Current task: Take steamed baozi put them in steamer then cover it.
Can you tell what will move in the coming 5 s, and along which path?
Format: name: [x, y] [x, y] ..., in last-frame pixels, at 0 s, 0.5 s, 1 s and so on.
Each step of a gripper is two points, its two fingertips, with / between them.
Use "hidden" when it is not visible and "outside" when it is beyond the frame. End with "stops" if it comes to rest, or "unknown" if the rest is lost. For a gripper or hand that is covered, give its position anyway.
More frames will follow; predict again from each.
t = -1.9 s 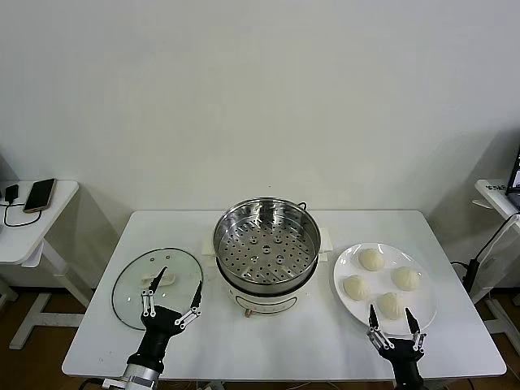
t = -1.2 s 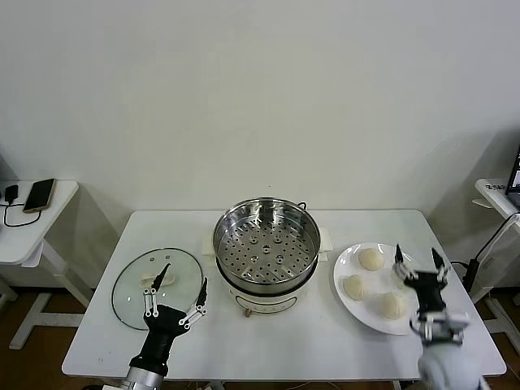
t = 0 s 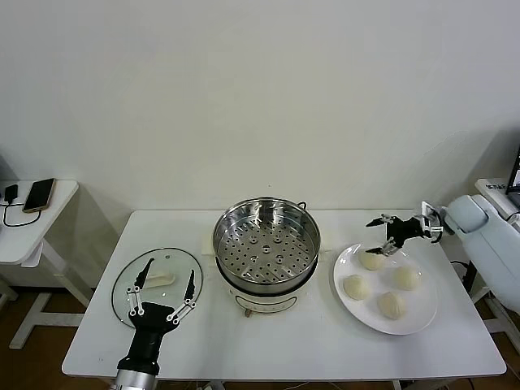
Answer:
white baozi: [371, 259] [368, 250] [364, 241] [360, 232] [306, 204] [282, 210] [266, 225] [262, 228] stops
robot's left gripper: [148, 261]/[191, 272] [146, 261]/[189, 271] [144, 260]/[187, 270] [145, 258]/[188, 268] [144, 257]/[187, 267] [141, 255]/[185, 264] stops
robot's right gripper: [372, 235]/[376, 261] [371, 247]/[380, 271] [372, 249]/[381, 266] [337, 205]/[351, 222] [283, 198]/[305, 208] [261, 221]/[284, 225] [254, 226]/[282, 231] [279, 202]/[307, 215] [349, 216]/[367, 242] [367, 257]/[380, 283] [361, 273]/[372, 300]

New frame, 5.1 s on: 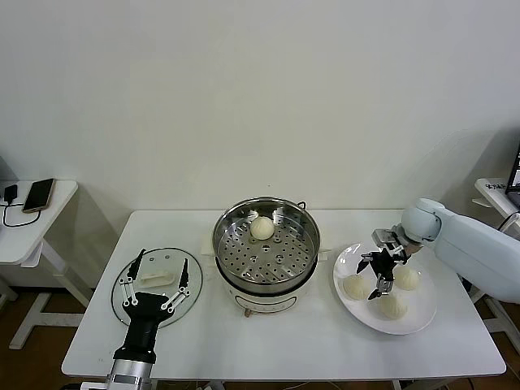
white baozi: [356, 287] [356, 287] [360, 271] [336, 218] [291, 232] [245, 247] [243, 249] [240, 251] stops
robot's right gripper: [359, 274]/[370, 301] [357, 276]/[366, 299] [360, 249]/[370, 269] [318, 202]/[330, 223] [263, 222]/[275, 240] [243, 239]/[254, 257] [237, 237]/[252, 260] [272, 213]/[290, 238] [371, 228]/[391, 255] [399, 279]/[418, 307] [393, 288]/[410, 316]

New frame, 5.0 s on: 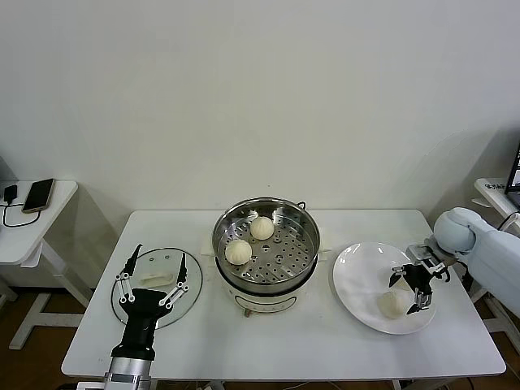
white baozi: [392, 305] [390, 293] [388, 280] [352, 254] [299, 230] [277, 254] [275, 265] stops
robot's right gripper: [393, 288]/[410, 316] [391, 293]/[405, 317] [387, 275]/[401, 296] [338, 216]/[358, 233] [281, 229]/[307, 235] [268, 257]/[293, 254] [268, 268]/[292, 262] [262, 261]/[293, 254] [308, 207]/[337, 224] [392, 225]/[408, 251] [411, 259]/[424, 285]

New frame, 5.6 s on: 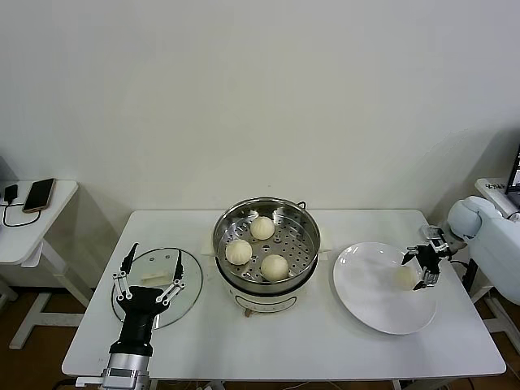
white baozi: [406, 278] [405, 273] [385, 244] [330, 216] [317, 225] [304, 234] [293, 241] stops
robot's left gripper: [134, 246]/[179, 253] [133, 244]/[179, 252] [134, 242]/[180, 249] [132, 241]/[178, 248] [130, 240]/[176, 247] [129, 240]/[175, 247] [126, 239]/[173, 246] [122, 235]/[168, 242] [127, 238]/[168, 249] [138, 251]/[163, 268] [146, 270]/[157, 289]
robot's right gripper: [408, 265]/[419, 291] [409, 266]/[418, 287] [381, 222]/[392, 242] [319, 206]/[332, 224] [297, 220]/[309, 236] [294, 226]/[308, 242] [290, 227]/[307, 248] [277, 209]/[292, 234] [280, 124]/[264, 155] [395, 144]/[361, 152] [436, 203]/[401, 202]

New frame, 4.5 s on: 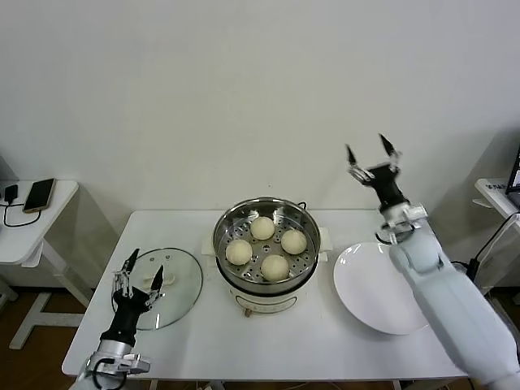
glass lid with white handle: [157, 288] [157, 288] [157, 288] [156, 287] [150, 281] [145, 275] [148, 266] [185, 248] [222, 229] [244, 225] [256, 230]
robot's left gripper: [138, 251]/[163, 268] [146, 270]/[157, 289] [144, 265]/[154, 283] [148, 258]/[158, 276] [152, 253]/[159, 267] [152, 257]/[154, 262] [135, 239]/[137, 241] [147, 190]/[150, 193] [218, 189]/[220, 192] [250, 200]/[250, 203] [266, 206]/[267, 209]
robot's right gripper: [395, 144]/[361, 152] [436, 203]/[401, 202] [446, 226]/[410, 223] [451, 235]/[415, 231] [447, 240]/[411, 236] [444, 242]/[408, 238] [436, 245]/[401, 242] [426, 253]/[392, 250] [418, 254]/[385, 251] [413, 255]/[381, 252] [417, 258]/[384, 255]

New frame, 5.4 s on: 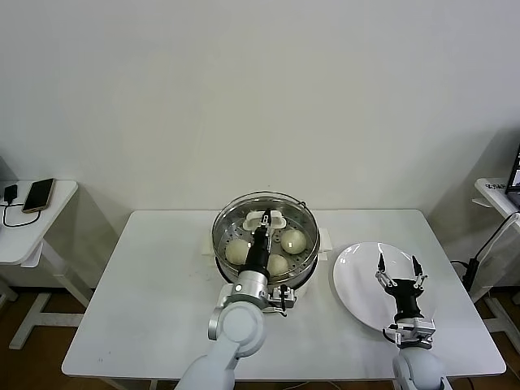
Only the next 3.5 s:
robot's left gripper: [270, 209]/[270, 212] [271, 213]/[271, 216] [271, 214]/[270, 219] [269, 215]/[269, 230] [232, 203]/[249, 227] [158, 209]/[192, 222] [140, 232]/[173, 240] [135, 243]/[168, 249]
robot's right gripper: [417, 259]/[384, 256] [417, 259]/[385, 256] [418, 259]/[385, 256] [416, 258]/[384, 255] [413, 260]/[381, 258] [402, 264]/[371, 261] [399, 268]/[368, 265] [395, 270]/[365, 268]

